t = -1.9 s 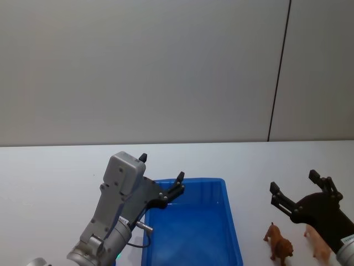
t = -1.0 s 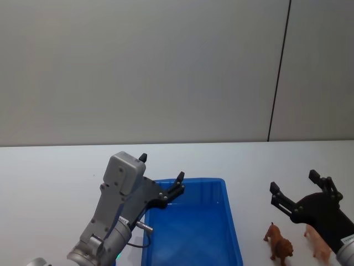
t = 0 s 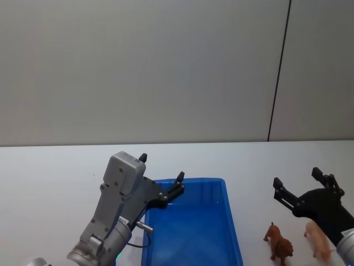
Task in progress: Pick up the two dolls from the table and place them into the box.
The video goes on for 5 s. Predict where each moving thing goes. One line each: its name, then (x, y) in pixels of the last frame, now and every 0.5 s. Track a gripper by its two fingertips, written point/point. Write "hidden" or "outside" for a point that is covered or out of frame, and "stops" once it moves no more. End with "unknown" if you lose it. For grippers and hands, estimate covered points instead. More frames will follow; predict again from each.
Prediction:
pink toy pig: (319, 241) (319, 241) (319, 241) (319, 241) (319, 241) (317, 239) (315, 236) (307, 223) (290, 197) (254, 204) (213, 219)
right gripper: (277, 180)/(315, 170) (283, 180)/(322, 173) (295, 193)/(335, 187) (303, 206)/(343, 202) (304, 222)/(343, 218) (306, 231)/(338, 227) (307, 234)/(329, 232) (301, 227)/(317, 224) (284, 202)/(300, 197) (249, 197)/(266, 189) (210, 198)/(227, 186)

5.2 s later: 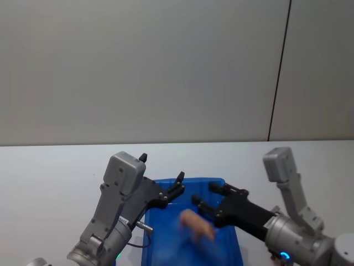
pink toy pig: (197, 224) (184, 228) (184, 228) (184, 228) (184, 228) (184, 228) (184, 228) (184, 228) (184, 228) (180, 225) (173, 221)
brown toy lion: (279, 244) (279, 244) (279, 244) (279, 244) (279, 244) (279, 244) (280, 243) (272, 222) (254, 200) (217, 212) (188, 253)
right gripper: (195, 198)/(212, 185) (187, 205)/(214, 185) (212, 201)/(242, 186) (240, 201)/(275, 190) (266, 218)/(304, 207) (271, 237)/(305, 226) (278, 248)/(297, 240) (272, 230)/(288, 220) (255, 211)/(270, 199) (224, 198)/(243, 183) (211, 199)/(238, 183)

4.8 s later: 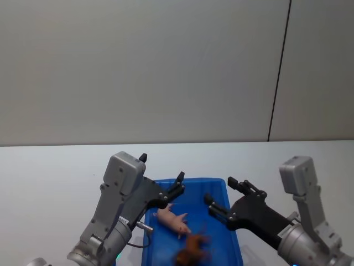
brown toy lion: (192, 250) (182, 256) stops
blue toy figure: (103, 259) (103, 259) (103, 259) (103, 259) (103, 259) (103, 259) (103, 259) (103, 259) (103, 259) (107, 251) (124, 228)
left gripper: (144, 155)/(182, 173) (144, 155)/(182, 173) (143, 155)/(181, 173) (139, 156)/(177, 174) (123, 163)/(162, 179) (104, 182)/(142, 196) (88, 208)/(124, 220) (88, 230)/(118, 238) (91, 244)/(113, 249) (101, 237)/(113, 240) (119, 214)/(128, 217)
right gripper: (207, 197)/(231, 180) (218, 203)/(250, 186) (252, 205)/(288, 193) (282, 207)/(322, 199) (292, 208)/(333, 201) (295, 209)/(336, 202) stops

